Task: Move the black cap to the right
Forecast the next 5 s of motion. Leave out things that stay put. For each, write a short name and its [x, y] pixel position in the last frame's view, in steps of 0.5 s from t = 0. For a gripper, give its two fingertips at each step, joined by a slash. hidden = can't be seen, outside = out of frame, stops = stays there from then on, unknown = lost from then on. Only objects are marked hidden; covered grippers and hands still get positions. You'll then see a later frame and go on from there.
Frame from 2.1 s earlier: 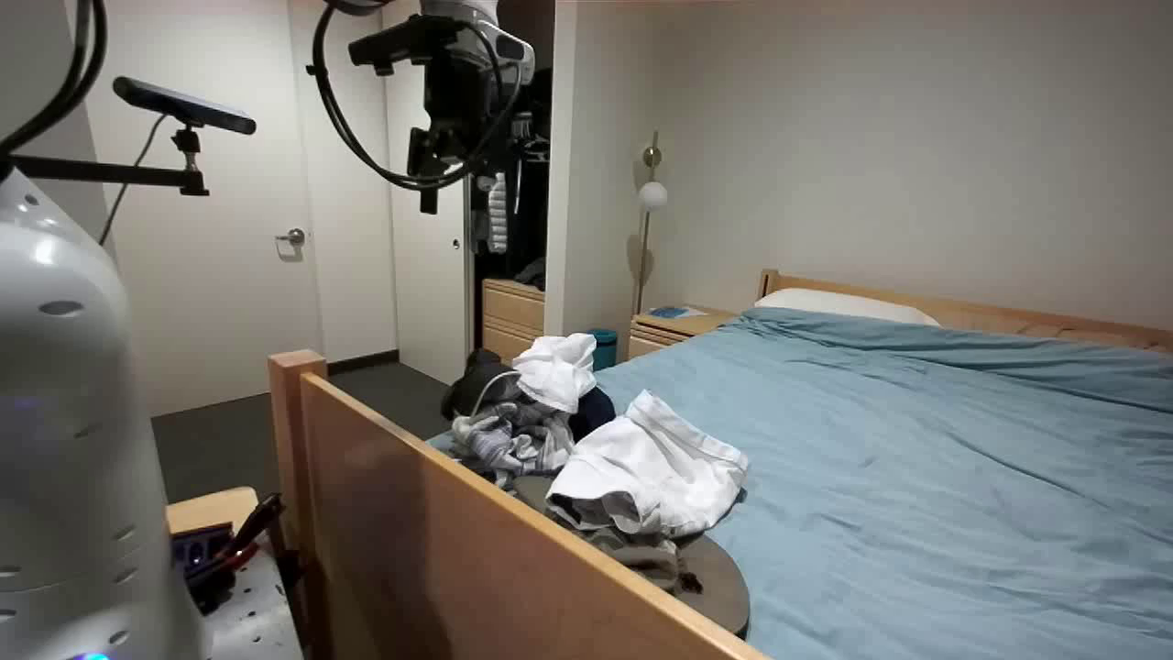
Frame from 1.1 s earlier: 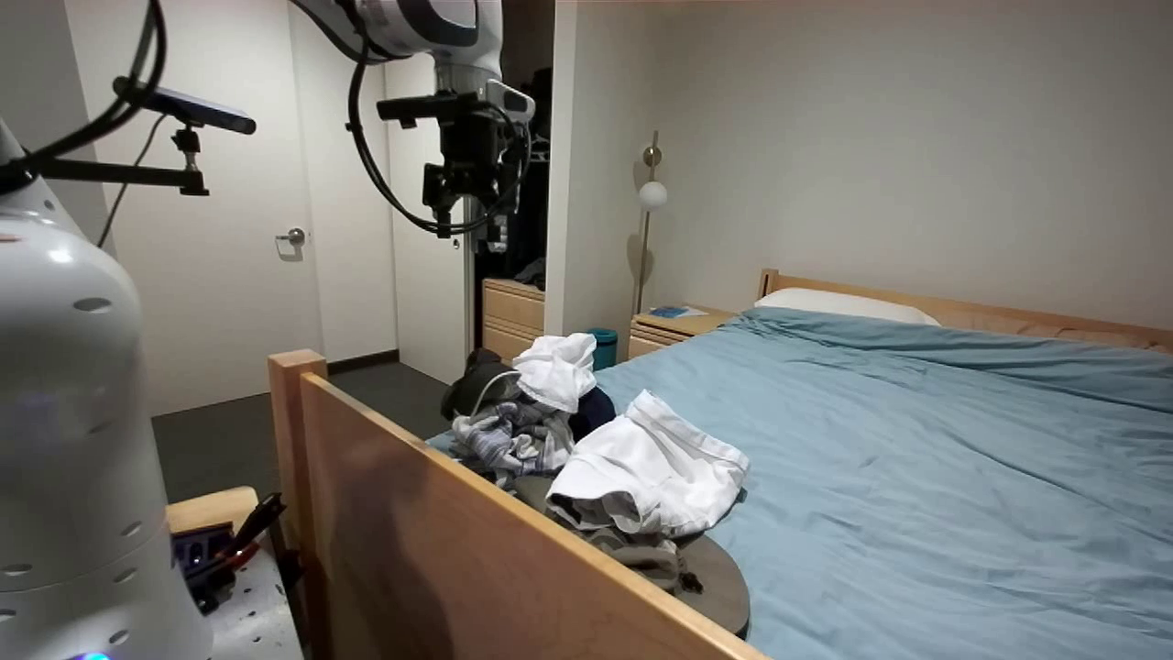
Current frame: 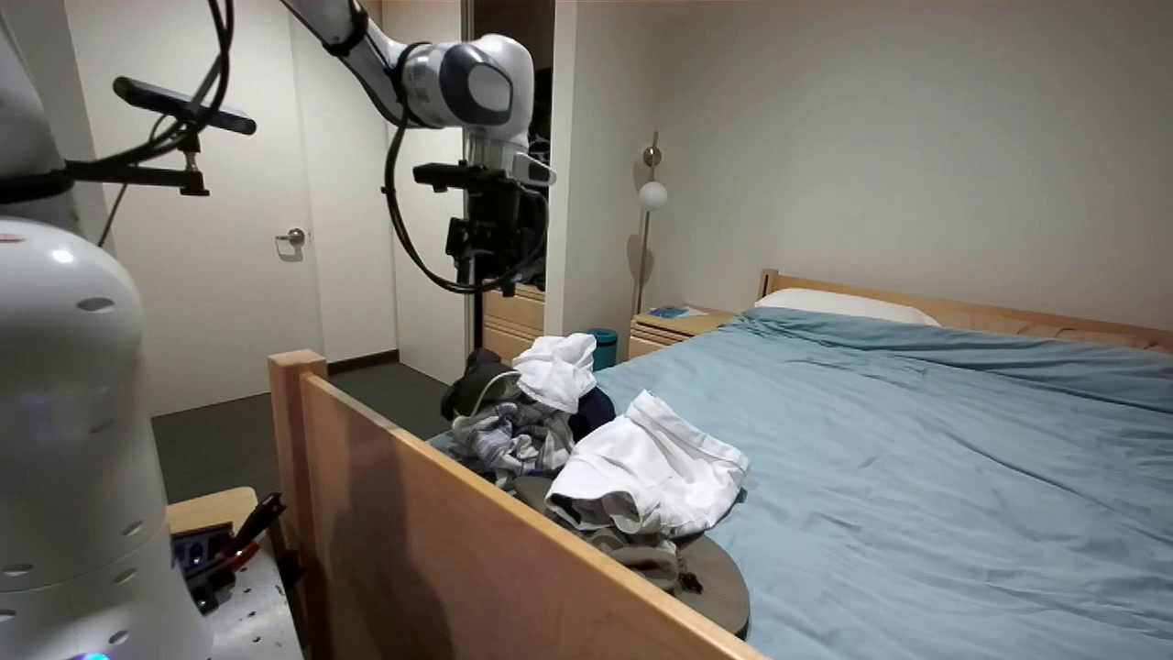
black baseball cap: [480, 387] [480, 387] [480, 388] [478, 390] [477, 392] [475, 395] [474, 391] [472, 366] [511, 314] [570, 289] [598, 295]
gripper: [507, 296]/[465, 286] [502, 345]/[466, 324] [501, 383]/[465, 357] [509, 391]/[470, 366] [498, 383]/[468, 363] [481, 380]/[471, 373] [476, 371]/[472, 369] [474, 335]/[469, 333] [501, 267]/[496, 266] [556, 231]/[552, 229] [571, 235]/[567, 233]

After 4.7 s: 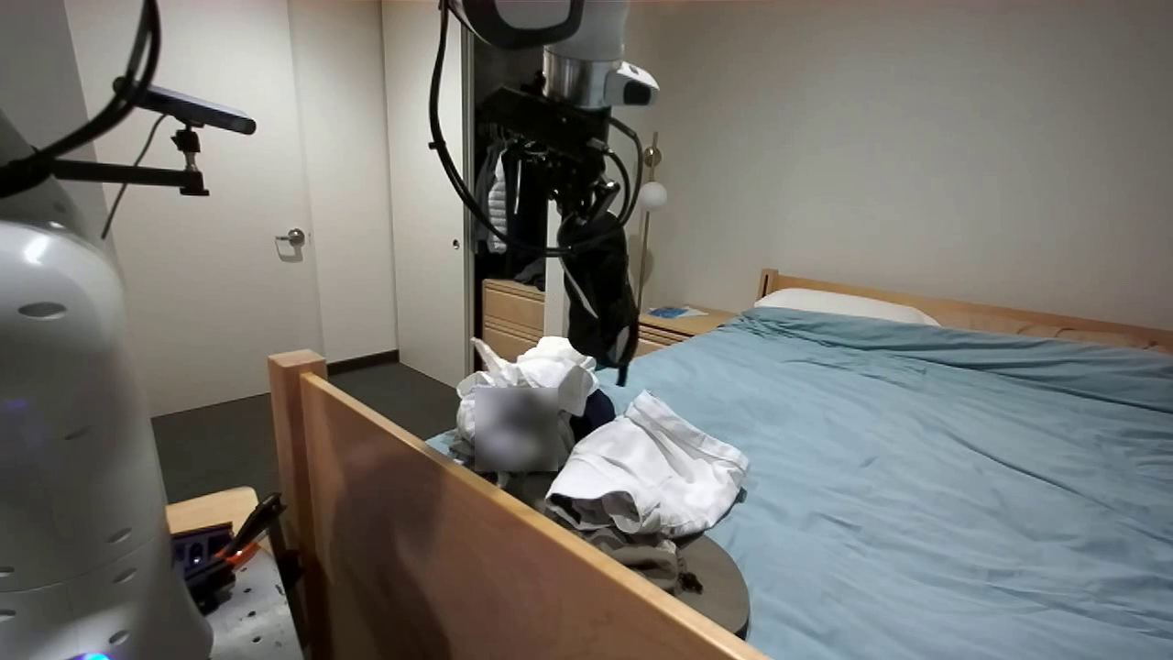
black baseball cap: [598, 295] [598, 295] [595, 276] [592, 257] [600, 271] [643, 335] [665, 358] [688, 373] [731, 411] [775, 457] [797, 516]
gripper: [572, 235]/[568, 233] [570, 236]/[566, 233] [575, 212]/[571, 208] [577, 204]/[574, 200] [581, 210]/[578, 205] [630, 301]/[629, 295] [652, 312]/[650, 307] [690, 300]/[689, 294] [742, 337]/[743, 330] [762, 395]/[763, 389] [788, 452]/[789, 445]

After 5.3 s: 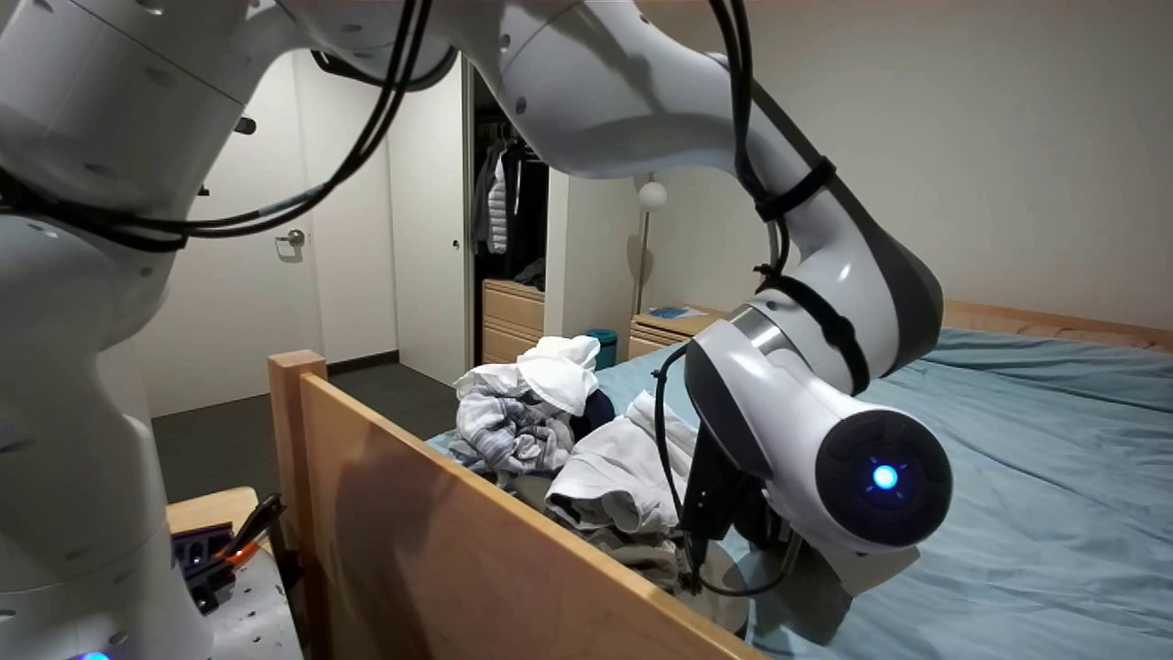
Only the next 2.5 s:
gripper: [773, 490]/[778, 465] [770, 554]/[788, 489] [800, 472]/[799, 388] [682, 340]/[660, 281] [599, 337]/[568, 298] [596, 360]/[563, 341]

